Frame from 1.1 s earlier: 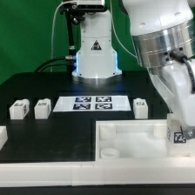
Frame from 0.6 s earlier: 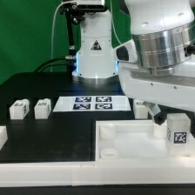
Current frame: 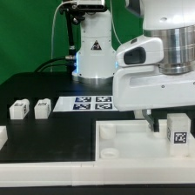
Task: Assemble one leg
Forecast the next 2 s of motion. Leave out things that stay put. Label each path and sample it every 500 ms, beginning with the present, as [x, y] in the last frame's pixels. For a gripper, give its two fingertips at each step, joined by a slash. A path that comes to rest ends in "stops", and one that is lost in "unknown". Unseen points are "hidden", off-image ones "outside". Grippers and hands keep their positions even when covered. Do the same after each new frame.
white square table leg with tags: [179, 135] [179, 135] [180, 134] [177, 134] [173, 135]
white square tabletop: [143, 141] [143, 141] [143, 138] [141, 139] [138, 141]
gripper: [161, 130]/outside [171, 128]/[190, 129] [181, 124]/[189, 131] [183, 124]/[187, 132] [184, 118]/[193, 136]

